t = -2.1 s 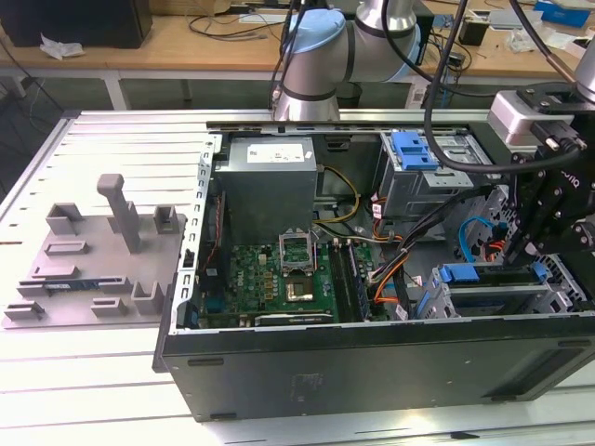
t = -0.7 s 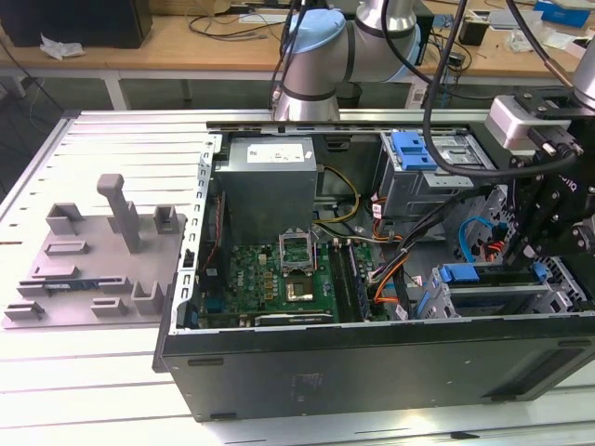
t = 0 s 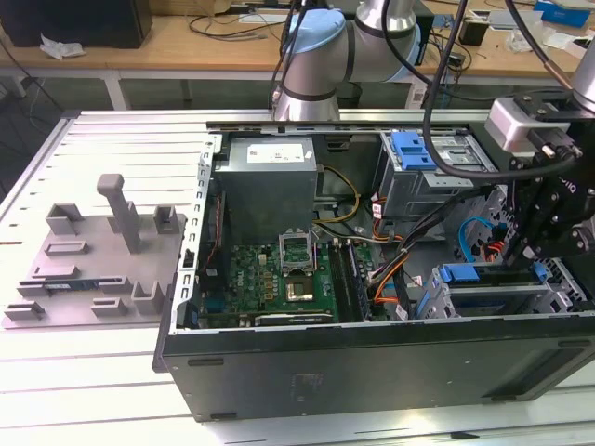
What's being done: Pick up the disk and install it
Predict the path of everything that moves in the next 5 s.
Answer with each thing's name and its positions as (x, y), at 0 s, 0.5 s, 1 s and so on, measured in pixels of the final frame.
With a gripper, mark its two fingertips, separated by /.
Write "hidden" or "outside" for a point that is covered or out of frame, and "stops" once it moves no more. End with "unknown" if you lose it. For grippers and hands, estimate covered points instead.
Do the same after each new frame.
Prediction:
gripper: (514, 258)/(517, 263) (513, 259)/(516, 264) (513, 260)/(516, 265) (512, 261)/(515, 266) (517, 243)/(527, 258) (525, 232)/(535, 247) (529, 226)/(540, 241) (530, 226)/(540, 241) (530, 226)/(540, 241) (530, 226)/(540, 241) (525, 219)/(536, 233)

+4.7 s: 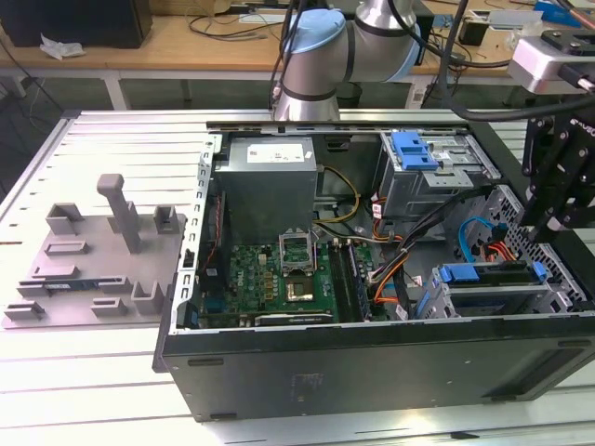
gripper: (529, 224)/(540, 239) (523, 217)/(533, 231) (516, 216)/(526, 229) (510, 213)/(520, 226) (505, 216)/(516, 228) (501, 217)/(512, 229) (499, 221)/(510, 232) (497, 223)/(508, 234) stops

